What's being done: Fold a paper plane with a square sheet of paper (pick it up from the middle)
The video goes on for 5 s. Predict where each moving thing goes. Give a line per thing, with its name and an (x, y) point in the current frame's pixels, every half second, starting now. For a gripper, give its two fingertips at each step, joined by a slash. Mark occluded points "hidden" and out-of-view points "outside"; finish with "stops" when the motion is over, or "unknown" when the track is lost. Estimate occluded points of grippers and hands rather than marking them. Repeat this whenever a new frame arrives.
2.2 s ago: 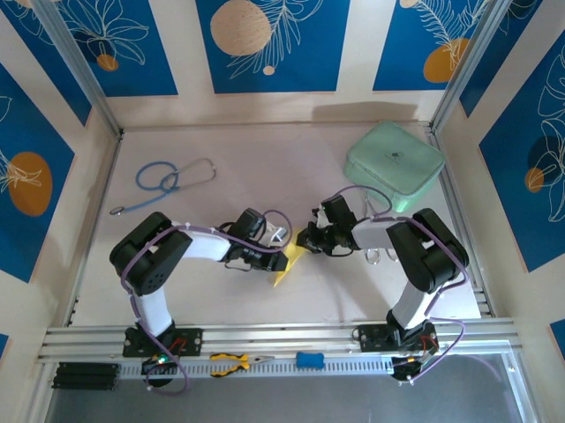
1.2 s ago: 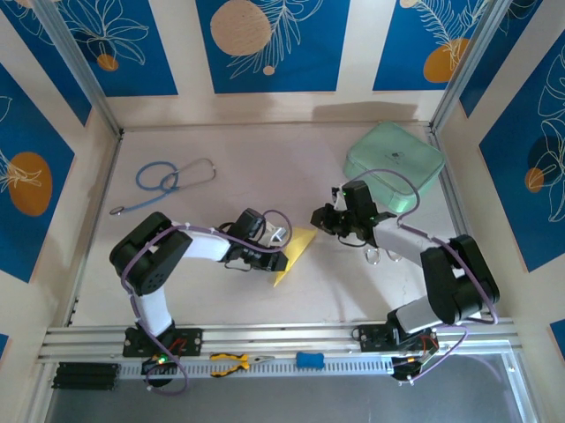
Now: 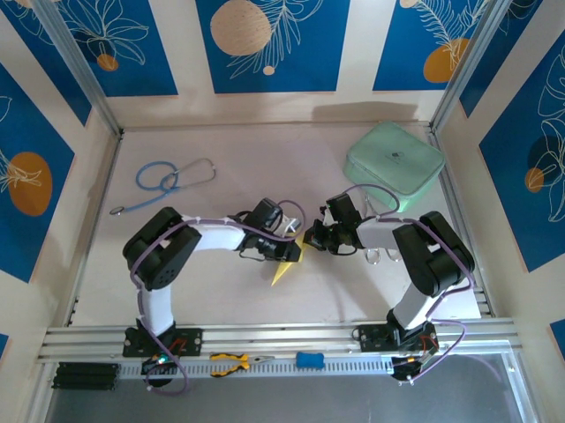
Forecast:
robot's left gripper: (300, 260)/(301, 260) (281, 276)/(283, 276) (268, 288)/(268, 288) (289, 260)/(289, 260) (285, 267)/(286, 267) (286, 267)/(287, 267) (280, 261)/(286, 262) (265, 261)/(272, 261) (269, 265)/(276, 265) (272, 265)/(277, 265) (277, 266)/(282, 266)
robot's right gripper: (305, 242)/(305, 242) (303, 243)/(303, 244) (303, 243)/(303, 244) (303, 243)/(304, 243) (301, 234)/(302, 235) (303, 240)/(305, 241) (308, 243)/(313, 246) (298, 259)/(304, 262) (296, 260)/(302, 262) (293, 260)/(298, 262) (292, 260)/(296, 262)

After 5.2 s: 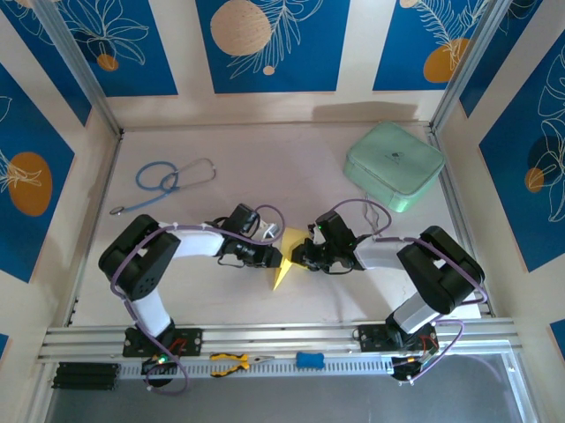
yellow paper plane: (290, 251) (290, 253) (264, 232) (250, 239) (250, 239) (252, 241) (256, 240) (261, 239) stops
robot's left gripper: (278, 266)/(283, 266) (284, 268)/(286, 268) (264, 248)/(264, 248) (247, 252)/(248, 252) (248, 252)/(251, 252) (249, 252)/(254, 252) (252, 252)/(258, 253) (252, 250)/(264, 253) (252, 250)/(267, 252) (250, 242)/(269, 242) (213, 214)/(246, 215)
robot's right gripper: (292, 260)/(295, 262) (293, 262)/(296, 264) (300, 253)/(305, 255) (300, 257)/(305, 259) (299, 260)/(304, 262) (295, 260)/(300, 262) (295, 260)/(300, 262) (298, 256)/(303, 259) (304, 256)/(310, 258) (308, 254)/(313, 256) (344, 210)/(363, 215)

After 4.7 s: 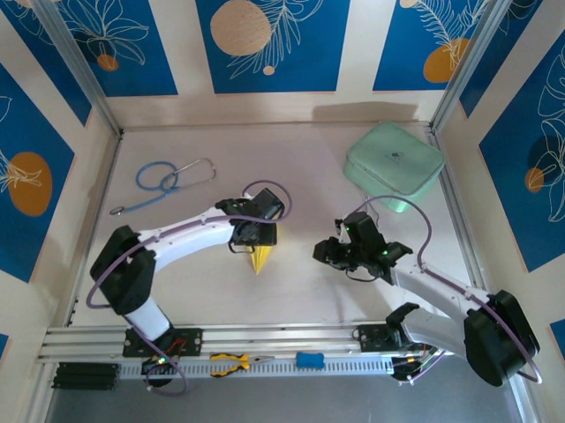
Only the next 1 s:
robot's left gripper: (248, 237)/(268, 237) (166, 214)/(200, 212) (158, 210)/(189, 210)
robot's right gripper: (315, 253)/(321, 255) (361, 205)/(382, 207) (354, 212)/(375, 209)

